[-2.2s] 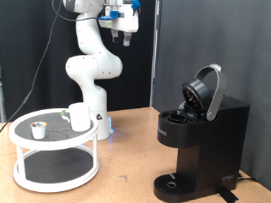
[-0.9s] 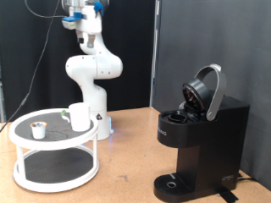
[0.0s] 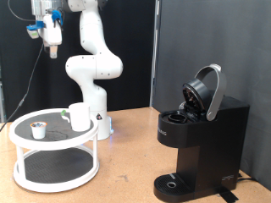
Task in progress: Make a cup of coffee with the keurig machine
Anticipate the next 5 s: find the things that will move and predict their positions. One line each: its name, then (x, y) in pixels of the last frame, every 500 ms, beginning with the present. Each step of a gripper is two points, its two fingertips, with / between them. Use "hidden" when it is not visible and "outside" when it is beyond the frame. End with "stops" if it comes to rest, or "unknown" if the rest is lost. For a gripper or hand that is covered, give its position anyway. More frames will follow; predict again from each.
white coffee pod with orange rim: (39, 130) (39, 130) (39, 130) (39, 130) (39, 130) (39, 130) (38, 129) (37, 129) (33, 126) (49, 116) (64, 106)
gripper: (48, 53)/(52, 57) (47, 57)/(51, 62) (38, 78)/(39, 84) (38, 102)/(39, 110) (42, 118)/(44, 125) (44, 123)/(45, 131) (42, 124)/(43, 132) (39, 125)/(40, 129) (36, 123)/(36, 126) (35, 113)/(34, 117) (58, 105)/(58, 108)

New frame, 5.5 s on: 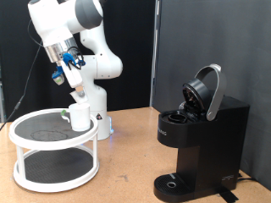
white coffee pod with orange rim: (79, 96) (98, 85) (122, 73) (146, 62) (166, 60) (166, 72) (170, 91) (173, 105) (174, 111) (176, 114) (177, 116)
gripper: (81, 93)/(81, 96) (99, 84)/(100, 86) (122, 70)/(124, 71) (145, 60)/(149, 60) (167, 55)/(172, 56) (164, 68)/(169, 70) (170, 88)/(175, 90) (171, 101)/(176, 104) (173, 109)/(178, 112) (172, 111)/(179, 116) (171, 109)/(182, 116)

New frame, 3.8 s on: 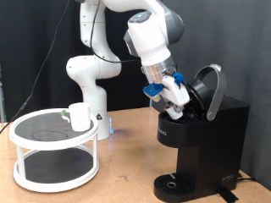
white coffee pod with orange rim: (174, 110) (175, 113) (177, 115) stops
gripper: (172, 107)/(177, 110) (174, 110)/(179, 114) (171, 111)/(181, 118) (168, 101)/(179, 106) (165, 94)/(174, 98) (158, 73)/(166, 74) (152, 58)/(159, 58) (169, 53)/(178, 54) (191, 50)/(203, 51) (197, 50)/(211, 51) (216, 52)/(233, 53)

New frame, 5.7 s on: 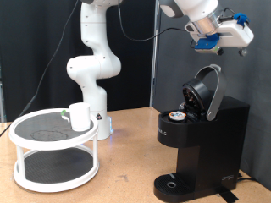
black Keurig lid with silver handle: (204, 92) (204, 92) (203, 92) (202, 93) (195, 94) (189, 101) (185, 108) (185, 109) stops
gripper: (222, 54)/(240, 55) (220, 59)/(231, 61) (219, 67)/(219, 67) (216, 66)/(216, 66) (199, 66)/(199, 66) (180, 76)/(180, 76) (168, 93)/(168, 93) (165, 107)/(165, 107) (167, 107)/(167, 107) (169, 104)/(169, 104) (175, 92)/(175, 92)

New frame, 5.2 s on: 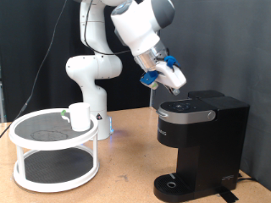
gripper: (175, 93)/(175, 93) (164, 91)/(164, 91) (156, 89)/(156, 89) (139, 85)/(139, 85) (128, 80)/(128, 80) (111, 79)/(111, 79) (95, 78)/(95, 78) (81, 81)/(81, 81) (67, 74)/(67, 74) (61, 72)/(61, 72) (57, 83)/(56, 83)

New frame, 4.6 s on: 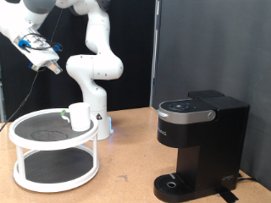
white mug with green-taped handle: (79, 117) (79, 117) (79, 117) (79, 117) (79, 116) (80, 112) (80, 108) (81, 102) (85, 98) (100, 105) (112, 111)
gripper: (60, 73)/(60, 73) (58, 85)/(56, 86) (62, 98)/(56, 102) (67, 107)/(61, 113) (67, 111)/(62, 116) (66, 114)/(65, 115) (67, 111)/(67, 111) (66, 97)/(66, 97) (71, 97)/(71, 97) (85, 103)/(85, 103) (101, 108)/(100, 108)

